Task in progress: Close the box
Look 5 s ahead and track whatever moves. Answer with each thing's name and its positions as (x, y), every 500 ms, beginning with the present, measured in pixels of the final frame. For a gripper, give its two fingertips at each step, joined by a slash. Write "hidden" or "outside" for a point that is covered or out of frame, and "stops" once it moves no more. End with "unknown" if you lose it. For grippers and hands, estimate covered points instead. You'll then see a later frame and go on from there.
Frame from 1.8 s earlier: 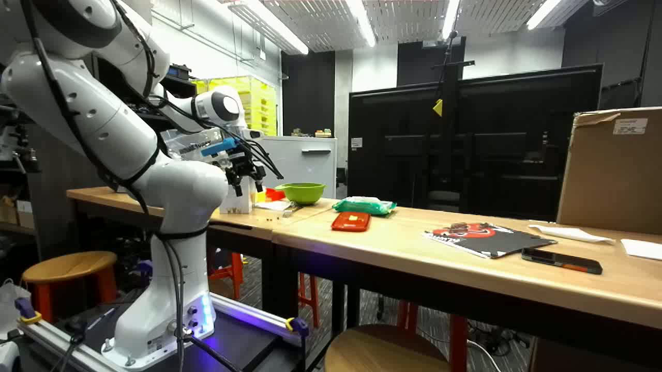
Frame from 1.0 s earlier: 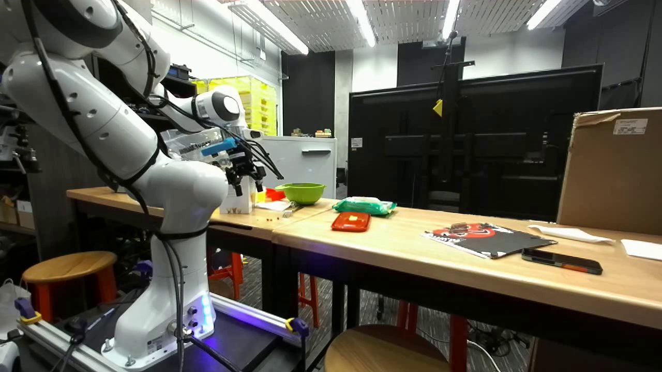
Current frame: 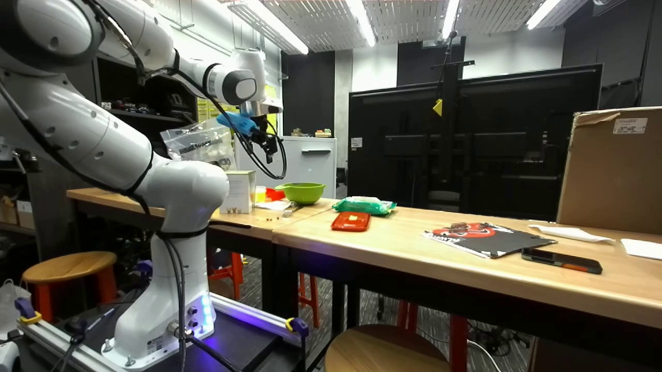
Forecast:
gripper: (269, 163)/(252, 155) (277, 152)/(262, 136) (280, 152)/(271, 130) (262, 175)/(258, 155) (256, 184)/(252, 164) (258, 187)/(252, 168) (258, 180)/(249, 162) (255, 168)/(244, 153) (254, 167)/(242, 152) (251, 166)/(237, 153) (253, 169)/(238, 159)

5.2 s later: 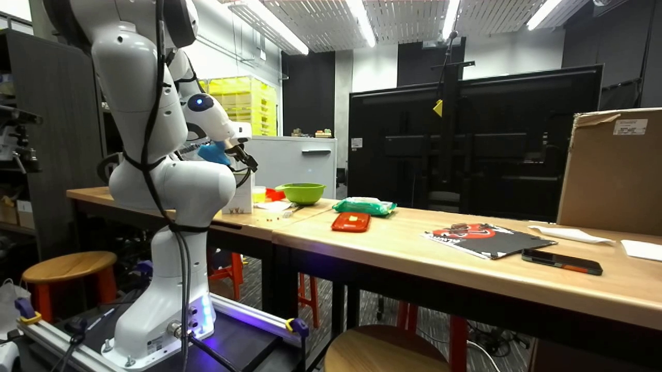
gripper: (254, 170)/(239, 161) (256, 172)/(240, 165) (260, 171)/(244, 167) (263, 171)/(247, 168) (264, 168)/(248, 166) (266, 163)/(249, 163) (267, 159)/(250, 159) (265, 155)/(248, 157) (263, 152)/(246, 156) (259, 157)/(242, 162) (258, 161)/(241, 166)

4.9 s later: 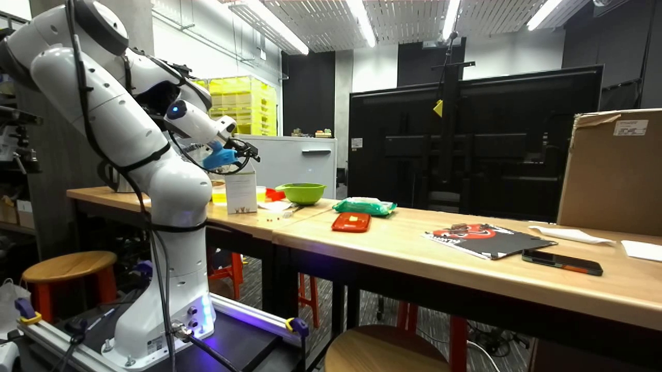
gripper: (258, 160)/(241, 166) (256, 162)/(239, 168) (258, 164)/(241, 170) (259, 162)/(242, 169) (258, 162)/(241, 169) (258, 162)/(241, 169) (258, 162)/(241, 169) (256, 161)/(240, 168) (248, 155)/(232, 163) (238, 151)/(222, 160) (232, 161)/(214, 168)

